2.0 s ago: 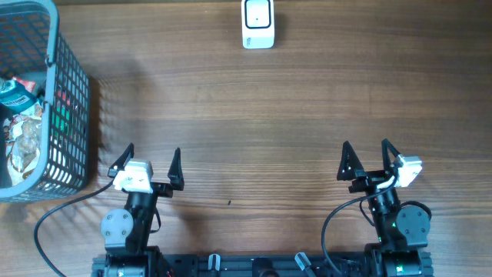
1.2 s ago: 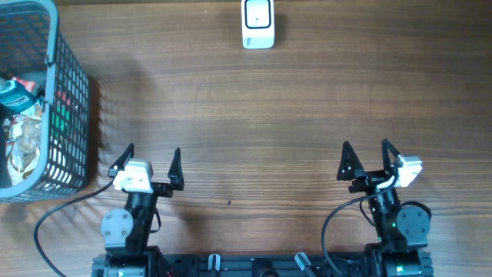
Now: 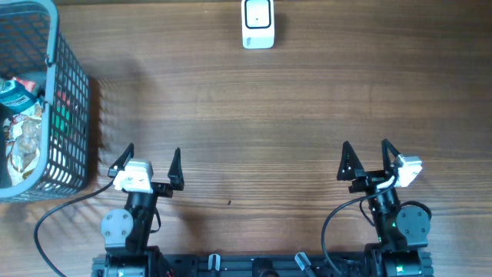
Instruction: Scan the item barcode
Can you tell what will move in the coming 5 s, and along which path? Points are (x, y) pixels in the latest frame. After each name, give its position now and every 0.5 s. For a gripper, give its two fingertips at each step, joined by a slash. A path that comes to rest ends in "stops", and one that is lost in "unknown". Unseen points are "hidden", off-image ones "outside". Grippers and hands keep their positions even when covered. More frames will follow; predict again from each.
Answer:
green-lidded jar: (60, 117) (60, 117) (60, 117) (60, 117) (60, 117) (60, 117) (60, 117) (60, 117) (57, 116) (53, 116) (47, 113)
robot's left gripper: (134, 145)/(176, 149) (146, 146)/(186, 156) (125, 113)/(170, 118) (96, 74)/(146, 76) outside (8, 139)/(18, 96) (33, 145)/(34, 104) (53, 140)/(54, 103) (59, 141)/(61, 106) (65, 135)/(67, 111) (67, 134)/(69, 115)

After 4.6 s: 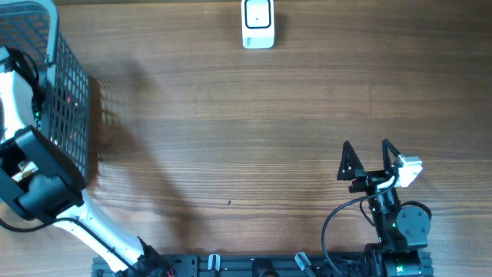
green-lidded jar: (52, 115) (45, 112) (35, 98) (15, 57) (175, 64) (228, 66) stops
robot's left gripper: (66, 134)/(67, 113) (68, 135)/(69, 115) (43, 118)/(43, 95) (7, 73)/(1, 41) (109, 29)/outside (149, 59)/(169, 33) (164, 59)/(198, 35) (184, 45)/(223, 37) (209, 41)/(248, 42) (211, 46)/(248, 49) (211, 52)/(246, 56)

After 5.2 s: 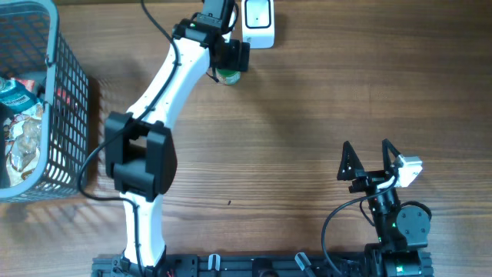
cream and brown snack pouch: (25, 143) hidden (25, 143) (25, 143) (24, 144) (23, 144) (22, 145) (21, 146) (24, 134) (10, 90) (70, 100)
blue mouthwash bottle: (18, 97) hidden (18, 97) (18, 97) (18, 97) (18, 97) (18, 97) (18, 97) (19, 93) (21, 82) (22, 91)
robot's left gripper: (208, 56)/(243, 60) (41, 49)/(85, 23) outside/(2, 77) (16, 134)/(53, 111) (18, 146)/(58, 130) (23, 156)/(63, 143) (8, 175)/(40, 160) (19, 172)/(20, 172) (47, 156)/(48, 155) outside (167, 60)/(168, 60)

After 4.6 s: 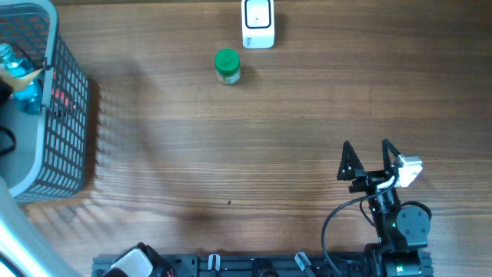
cream and brown snack pouch: (6, 80) (85, 105) (165, 131) (204, 142) stops
blue mouthwash bottle: (22, 80) (22, 93) (23, 107) (24, 115) hidden hidden (24, 115) stops
robot's left gripper: outside (202, 77)/(203, 77) (237, 154)/(237, 154) (199, 148)/(231, 151) (180, 95)/(226, 100) outside/(35, 78) outside/(19, 82) outside outside outside/(30, 111) (5, 143)/(42, 125)

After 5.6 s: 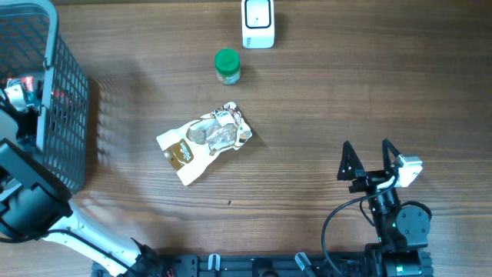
blue mouthwash bottle: (24, 115) (24, 115) (25, 116) (27, 117) (37, 120) (37, 123) (37, 123) (37, 123) (37, 123) (35, 123) (28, 122)
robot's left gripper: (21, 135)/(57, 121) (21, 128)/(56, 115) (30, 127)/(53, 118) (29, 130)/(52, 118) outside/(23, 93) (27, 135)/(54, 111) (28, 134)/(55, 110) (31, 137)/(58, 114) (37, 137)/(55, 121) (40, 141)/(58, 125) outside/(23, 101)

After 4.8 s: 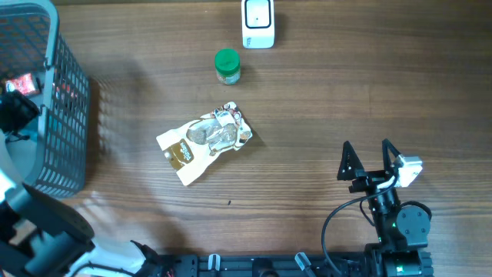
blue mouthwash bottle: (32, 123) (22, 120) (18, 101) (47, 117) (58, 123) stops
robot's left gripper: (10, 125)/(31, 106) outside/(23, 102) outside/(3, 82) outside/(3, 61) outside/(19, 71) (33, 92)/(70, 83) (37, 92)/(72, 87) (50, 94)/(71, 92) (37, 92)/(57, 89) (33, 92)/(64, 88) (60, 97)/(82, 98)

